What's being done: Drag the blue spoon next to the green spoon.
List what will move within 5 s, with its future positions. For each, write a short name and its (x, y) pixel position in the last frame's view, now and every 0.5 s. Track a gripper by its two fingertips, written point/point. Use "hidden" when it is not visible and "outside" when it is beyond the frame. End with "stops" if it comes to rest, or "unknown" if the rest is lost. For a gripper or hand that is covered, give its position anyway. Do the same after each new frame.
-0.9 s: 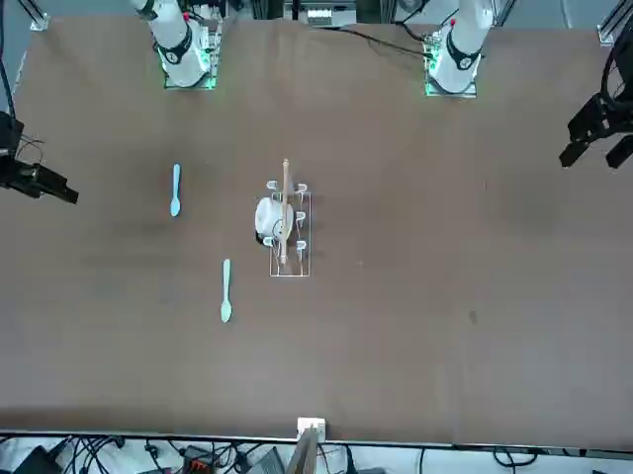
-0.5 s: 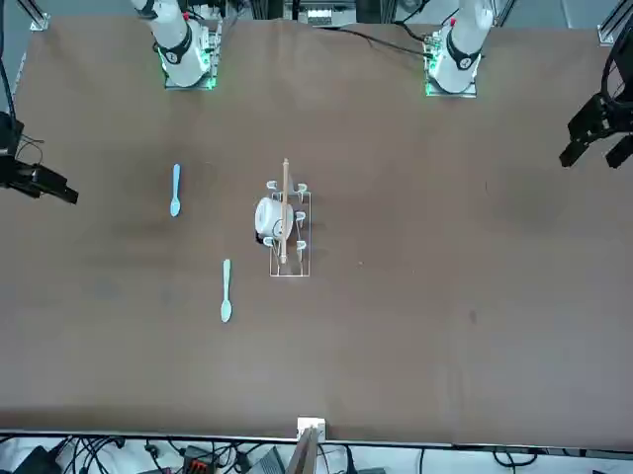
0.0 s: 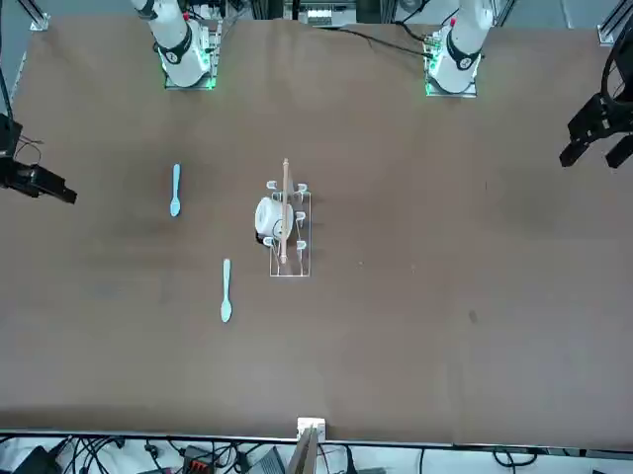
blue spoon: (176, 192) (176, 192) (176, 192) (176, 192) (176, 192) (176, 192) (176, 192) (176, 192) (175, 193) (175, 204) (169, 231)
left gripper: (74, 201)/(75, 196) (97, 199)/(98, 193) (127, 206)/(126, 196) (161, 204)/(158, 191) (180, 197)/(173, 182) (185, 193)/(174, 181) (185, 192)/(173, 181) (182, 192)/(174, 184) (180, 192)/(174, 187) (180, 204)/(174, 199) (174, 231)/(168, 226)

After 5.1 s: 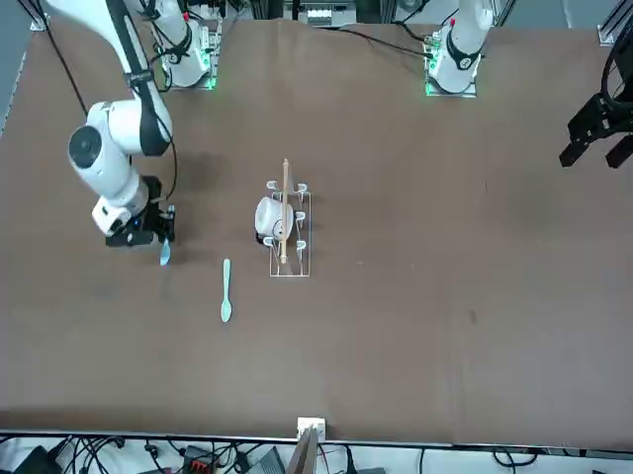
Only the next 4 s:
blue spoon: (167, 238) (179, 261) (192, 283) (200, 293) stops
left gripper: (172, 238)/(166, 233) (185, 260)/(179, 255) (198, 282)/(191, 277) (207, 293)/(199, 288) (209, 297)/(199, 288) (195, 299)/(186, 285) (141, 283)/(139, 267) (74, 212)/(77, 205) (77, 206)/(80, 199)

